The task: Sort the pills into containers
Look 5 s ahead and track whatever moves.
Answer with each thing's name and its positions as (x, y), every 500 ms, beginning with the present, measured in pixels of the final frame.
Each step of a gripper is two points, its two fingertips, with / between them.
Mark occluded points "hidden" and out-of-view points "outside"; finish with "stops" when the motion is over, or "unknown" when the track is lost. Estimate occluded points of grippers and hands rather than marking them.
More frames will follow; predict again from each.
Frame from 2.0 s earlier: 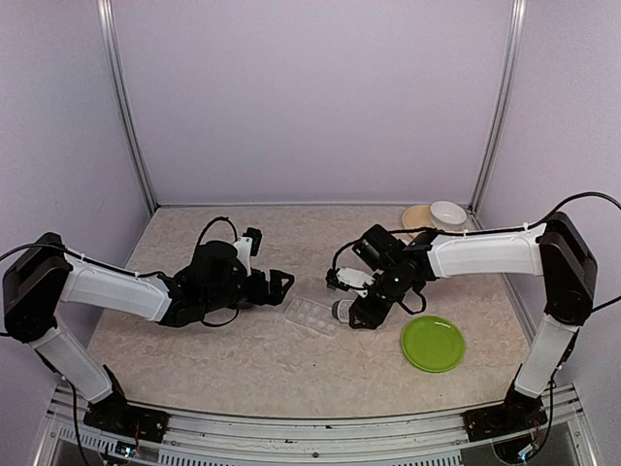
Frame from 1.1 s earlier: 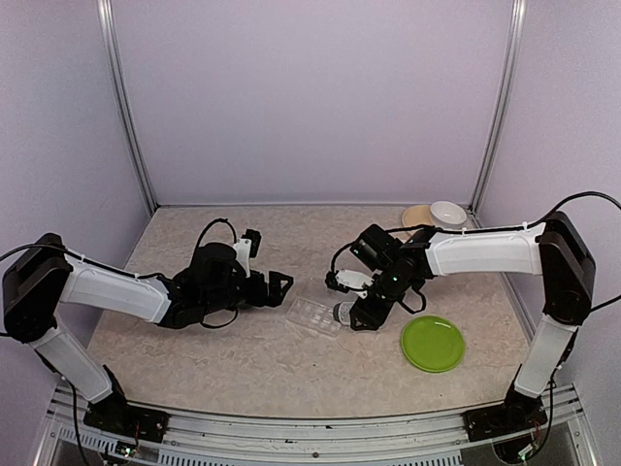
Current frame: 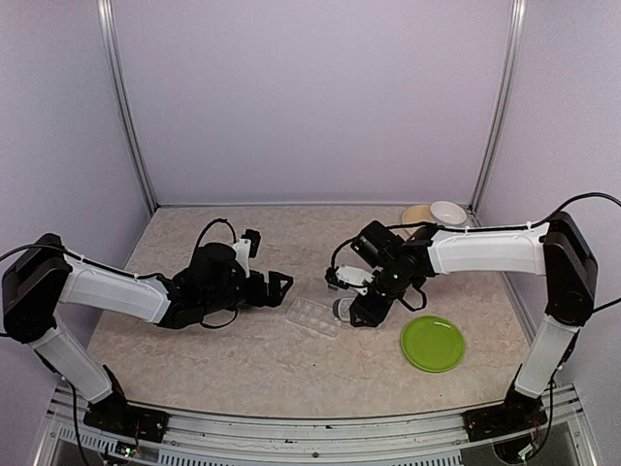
orange and white pill bottle: (351, 310) (351, 309) (352, 310) (352, 311) (350, 310) (350, 289) (347, 259) (340, 257) (337, 254) (336, 246) (341, 255)
robot's left gripper: (261, 275)/(292, 280) (261, 275)/(292, 280) (261, 275)/(292, 280) (261, 275)/(292, 280) (261, 275)/(292, 279) (262, 274)/(293, 278) (286, 259)/(316, 262) (292, 256)/(320, 259) (296, 248)/(323, 252) (297, 254)/(323, 260) (278, 247)/(307, 250)
robot's right gripper: (353, 323)/(362, 308) (355, 323)/(363, 307) (355, 324)/(363, 309) (355, 326)/(363, 311) (353, 324)/(361, 309) (349, 304)/(359, 288) (338, 270)/(349, 251) (321, 287)/(332, 270) (335, 252)/(348, 234) (317, 263)/(330, 247) (340, 257)/(354, 241)

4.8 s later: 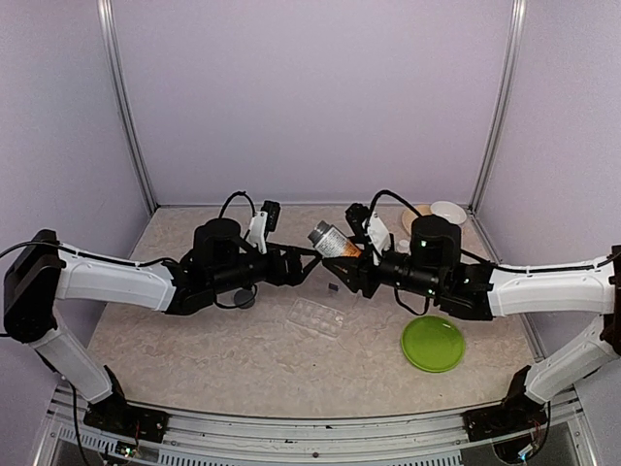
orange and white pill bottle: (336, 245) (347, 269) (358, 293) (356, 302) (354, 311) stops
robot's left gripper: (294, 250)/(321, 255) (267, 253)/(296, 256) (261, 255)/(290, 258) (259, 256)/(288, 259) stops
robot's right gripper: (323, 260)/(337, 244) (353, 280)/(365, 264) (355, 309)/(365, 294) (356, 326)/(366, 311) (353, 325)/(362, 311) (356, 331)/(365, 317) stops

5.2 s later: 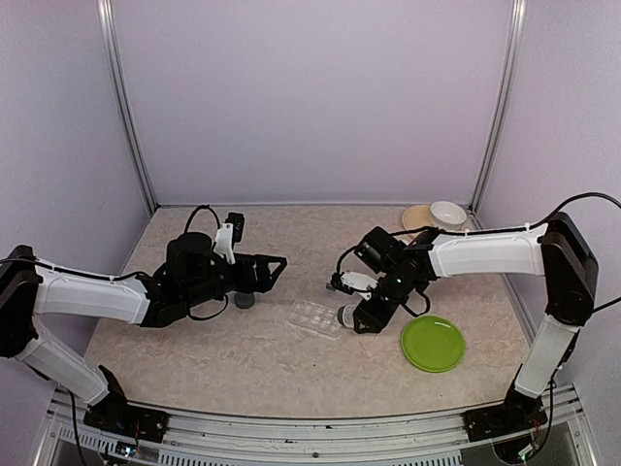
robot's right gripper: (358, 329)/(367, 315) (355, 323)/(364, 309) (354, 325)/(364, 311) (357, 323)/(367, 308) (358, 323)/(367, 309) (359, 325)/(369, 310) (358, 323)/(367, 308) (358, 321)/(367, 307) (359, 321)/(369, 306) (353, 317)/(362, 302) (354, 324)/(363, 309)

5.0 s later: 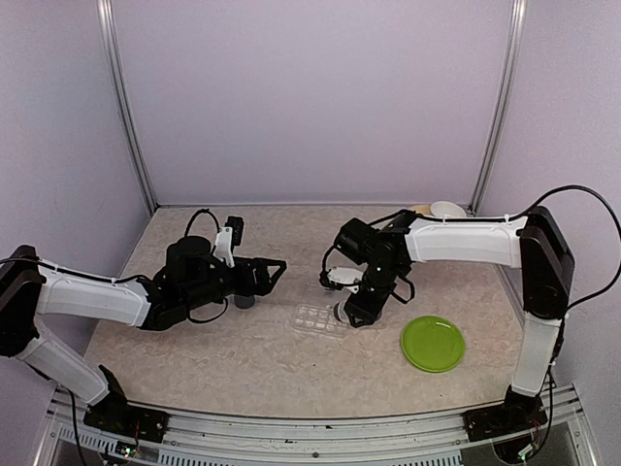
orange and white pill bottle: (355, 311) (349, 303) (352, 297) (370, 283) (401, 267) (418, 259) (415, 263) (413, 264) (413, 264) (406, 270) (386, 288)
grey bottle cap: (244, 299) (244, 299) (244, 299) (244, 299) (244, 299) (244, 299) (244, 299) hidden hidden hidden (293, 270)
robot's left gripper: (257, 262)/(285, 264) (257, 262)/(285, 264) (257, 262)/(286, 264) (259, 261)/(288, 264) (239, 253)/(271, 250) (233, 282)/(266, 282) (235, 287)/(265, 287) (236, 293)/(263, 294) (241, 296)/(259, 297) (248, 292)/(266, 294) (283, 260)/(300, 263)
robot's right gripper: (354, 324)/(363, 309) (349, 316)/(358, 301) (347, 310)/(357, 294) (360, 300)/(369, 280) (385, 279)/(395, 255) (404, 272)/(415, 245) (398, 277)/(409, 252) (397, 277)/(408, 252) (396, 278)/(408, 253) (391, 284)/(402, 259) (372, 303)/(379, 277)

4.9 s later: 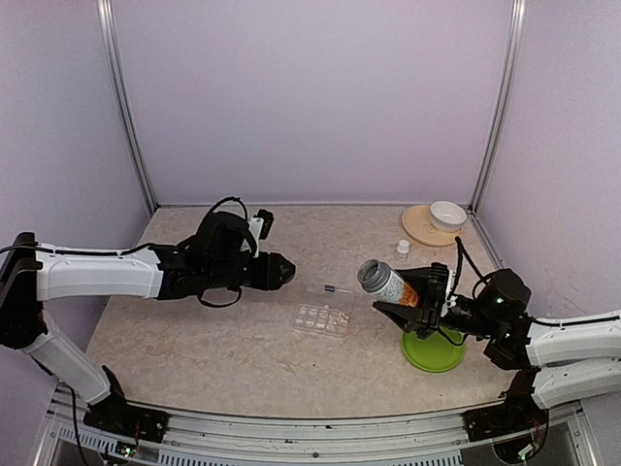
orange and white pill bottle: (389, 286) (378, 292) (374, 287) (371, 280) (372, 277) (371, 273) (369, 272) (368, 273) (365, 270) (361, 262) (355, 255)
grey bottle cap: (286, 273) (315, 260) (330, 251) (340, 252) (345, 255) (347, 254) (346, 255) (344, 255) (341, 252) (338, 241) (333, 233)
robot's left gripper: (276, 266)/(293, 269) (309, 253)/(323, 257) (326, 244)/(337, 246) (340, 245)/(348, 247) (342, 249)/(351, 251) (345, 250)/(355, 249) (343, 242)/(354, 238) (341, 240)/(346, 246) (337, 244)/(341, 273) (326, 229)/(337, 240) (326, 229)/(339, 236)
robot's right gripper: (375, 302)/(382, 276) (363, 308)/(369, 282) (359, 302)/(367, 276) (357, 294)/(366, 268) (356, 292)/(366, 266) (354, 286)/(366, 261) (351, 275)/(367, 253) (347, 284)/(359, 260) (352, 287)/(360, 264) (341, 273)/(353, 253) (334, 270)/(347, 250)

